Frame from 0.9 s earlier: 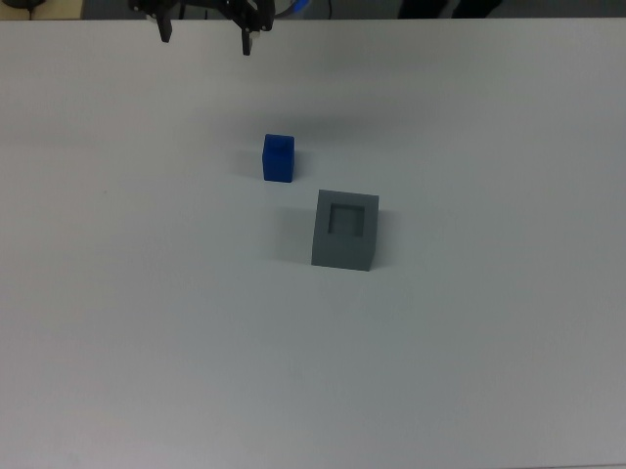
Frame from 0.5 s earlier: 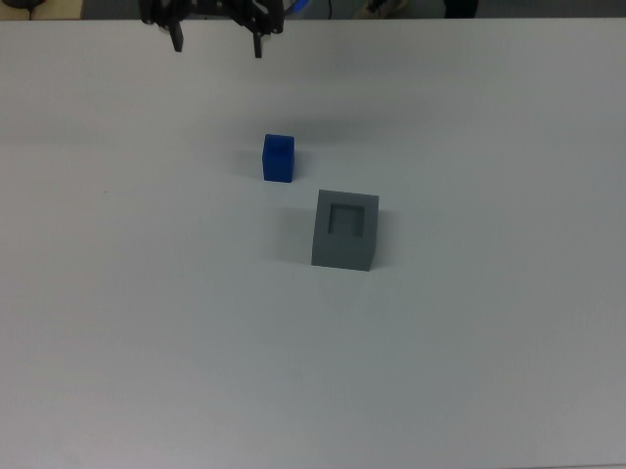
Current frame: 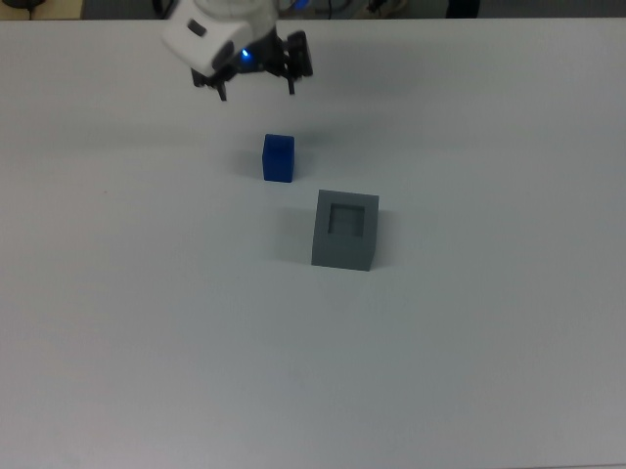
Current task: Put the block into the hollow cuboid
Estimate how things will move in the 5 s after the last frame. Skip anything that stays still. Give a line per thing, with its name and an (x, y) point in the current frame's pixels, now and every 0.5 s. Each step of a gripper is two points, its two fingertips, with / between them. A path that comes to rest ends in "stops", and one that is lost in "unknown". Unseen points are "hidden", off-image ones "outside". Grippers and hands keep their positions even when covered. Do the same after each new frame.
blue block: (279, 158) (279, 158) (278, 159) (277, 160) (269, 152) (299, 184) (325, 200) (341, 205) (343, 207) stops
gripper: (230, 98)/(291, 93) (240, 122)/(297, 123) (249, 141)/(302, 147) (265, 147)/(294, 152) (254, 139)/(287, 140) (278, 168)/(313, 170) (311, 184)/(345, 190) (334, 185)/(367, 192) (333, 190)/(365, 197) (330, 190)/(373, 198) (288, 151)/(353, 162)

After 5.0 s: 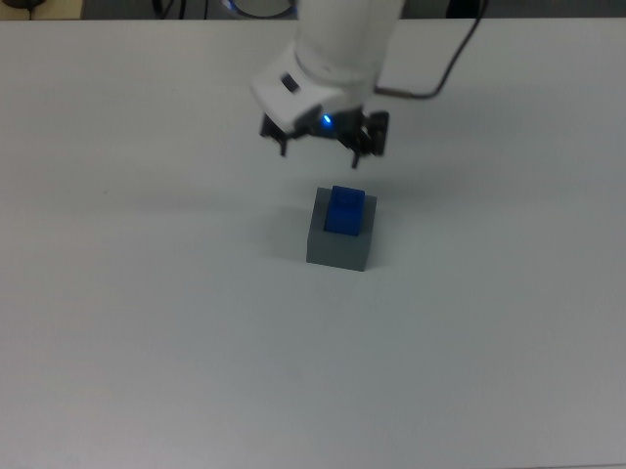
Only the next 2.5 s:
gripper: (288, 151)/(353, 162) (169, 8)/(244, 20) outside outside/(231, 7) outside/(243, 6) outside/(244, 6)

